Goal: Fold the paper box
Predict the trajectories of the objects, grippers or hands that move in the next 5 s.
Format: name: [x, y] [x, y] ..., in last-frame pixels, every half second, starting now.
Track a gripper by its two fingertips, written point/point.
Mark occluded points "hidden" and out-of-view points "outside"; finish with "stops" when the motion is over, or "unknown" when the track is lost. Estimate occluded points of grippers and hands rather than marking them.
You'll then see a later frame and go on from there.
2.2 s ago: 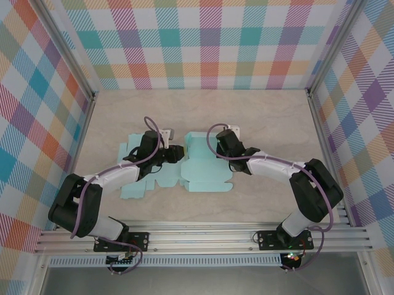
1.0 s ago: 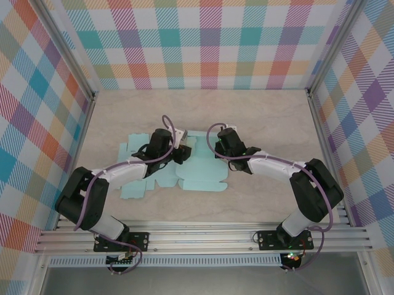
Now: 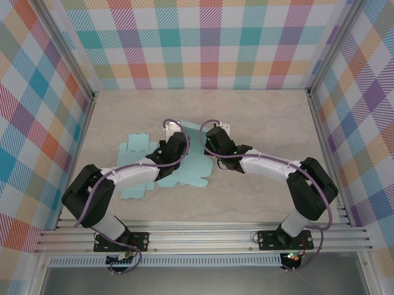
light blue paper box: [191, 155] [193, 160] [195, 162] [196, 162] [196, 162] [196, 162] [206, 167] [215, 172] [217, 170] [217, 166] [216, 163]
robot's left gripper: [173, 135]/[176, 135] [177, 135]/[180, 136] [176, 137]/[180, 137] [175, 138]/[186, 138] [179, 137]/[182, 138] [178, 137]/[181, 137] [167, 132]/[190, 133] [158, 141]/[180, 140] [159, 145]/[181, 144] [155, 146]/[175, 144] [157, 143]/[178, 143]
robot's right gripper: [211, 142]/[212, 142] [211, 146]/[212, 146] [212, 146]/[213, 146] [214, 150]/[215, 150] [213, 151]/[214, 151] [214, 149]/[215, 149] [221, 149]/[222, 149] [231, 164]/[231, 164] [232, 157]/[232, 157] [226, 154]/[238, 148] [228, 125]/[252, 119]

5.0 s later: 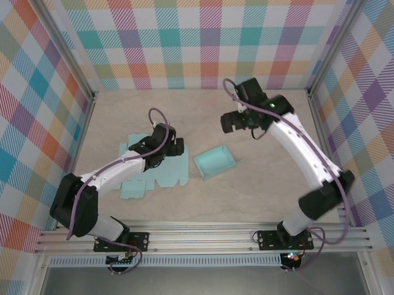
light blue paper box: [216, 163] [216, 163] [216, 163] [217, 163] [219, 164] [223, 162] [227, 158] [230, 155] [230, 155] [229, 155] [230, 151]
robot's left gripper: [157, 143]/[178, 143] [168, 135]/[189, 138] [176, 136]/[195, 140] [181, 144]/[194, 148] [186, 158]/[197, 161] [204, 168]/[215, 172] [191, 138]/[205, 144] [202, 130]/[209, 142] [214, 121]/[219, 133] [217, 127]/[219, 136] [218, 133]/[218, 133]
robot's right gripper: [227, 124]/[251, 118] [258, 171]/[283, 174] [250, 187]/[272, 194] [240, 181]/[251, 185] [235, 163]/[244, 167] [239, 143]/[249, 146] [263, 143]/[277, 146] [258, 158]/[272, 160] [248, 162]/[261, 163] [247, 161]/[256, 161] [251, 156]/[251, 156]

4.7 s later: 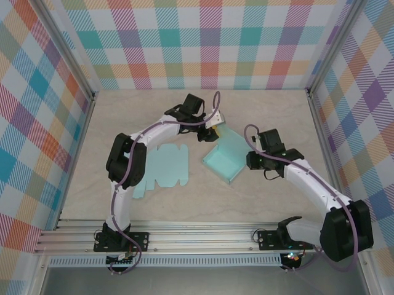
light blue paper box: [229, 154] [231, 149] [228, 139] [221, 135] [217, 138] [216, 145] [214, 151] stops
robot's left gripper: [217, 129]/[218, 136] [218, 133]/[218, 133] [212, 128]/[212, 128] [205, 128]/[205, 128] [201, 133]/[201, 133] [199, 140]/[199, 140] [190, 157]/[197, 156] [181, 163]/[190, 162] [162, 152]/[182, 150] [177, 138]/[197, 137] [185, 150]/[200, 149]
robot's right gripper: [249, 160]/[252, 160] [252, 153]/[252, 153] [248, 136]/[248, 136] [237, 129]/[238, 129] [231, 136]/[232, 136] [231, 144]/[232, 144] [231, 154]/[235, 154] [230, 153]/[246, 152] [240, 151]/[262, 151] [228, 137]/[250, 138] [223, 151]/[239, 152]

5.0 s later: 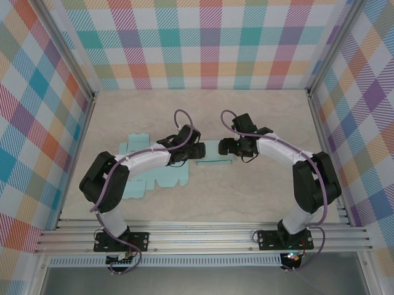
light blue paper box: [214, 152] [213, 155] [211, 155] [210, 155] [210, 153] [207, 152] [212, 157] [217, 162] [218, 165] [216, 164] [216, 162]
robot's left gripper: [185, 150]/[200, 149] [190, 155]/[199, 154] [188, 154]/[195, 153] [191, 152]/[193, 152] [191, 151]/[192, 151] [188, 151]/[195, 149] [189, 141]/[201, 148] [206, 159]/[212, 180] [208, 157]/[211, 176] [210, 163]/[211, 173] [206, 164]/[207, 173]
robot's right gripper: [223, 150]/[239, 152] [223, 159]/[236, 160] [223, 153]/[237, 155] [223, 155]/[234, 160] [218, 154]/[228, 159] [218, 152]/[222, 155] [223, 153]/[226, 157] [225, 161]/[228, 168] [225, 163]/[228, 170] [226, 162]/[229, 170] [228, 158]/[234, 170]

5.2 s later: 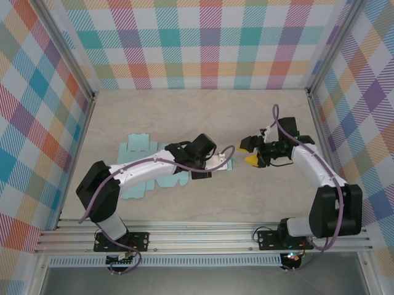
robot's left gripper: [207, 163]/[208, 172] [215, 157]/[215, 169] [217, 147]/[218, 169] [192, 131]/[206, 149] [184, 146]/[194, 152] [190, 146]/[199, 151] [194, 149]/[198, 152] [197, 151]/[198, 151] [199, 151]/[199, 151] [198, 151]/[198, 152] [198, 155]/[198, 155]
robot's right gripper: [237, 150]/[244, 160] [244, 152]/[253, 159] [249, 151]/[260, 156] [252, 150]/[263, 152] [241, 154]/[252, 153] [236, 151]/[245, 150] [237, 152]/[242, 151] [238, 153]/[240, 152] [235, 151]/[236, 151] [234, 149]/[234, 149] [234, 154]/[234, 154]

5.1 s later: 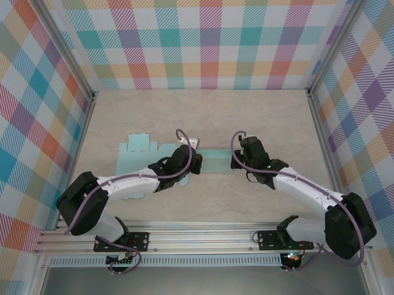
robot's left gripper: [198, 156]/[198, 156] [201, 157]/[201, 157] [188, 154]/[207, 157] [187, 150]/[205, 147] [193, 156]/[204, 153] [196, 154]/[201, 153] [198, 153]/[201, 152] [198, 153]/[200, 152] [197, 152]/[198, 151] [195, 153]/[203, 152] [193, 136]/[210, 144]
robot's right gripper: [234, 155]/[234, 155] [237, 155]/[237, 155] [234, 155]/[234, 155] [235, 156]/[235, 156] [230, 158]/[240, 157] [224, 158]/[241, 158] [219, 158]/[238, 162] [226, 157]/[236, 160] [234, 154]/[234, 154] [232, 154]/[243, 157] [237, 151]/[257, 155]

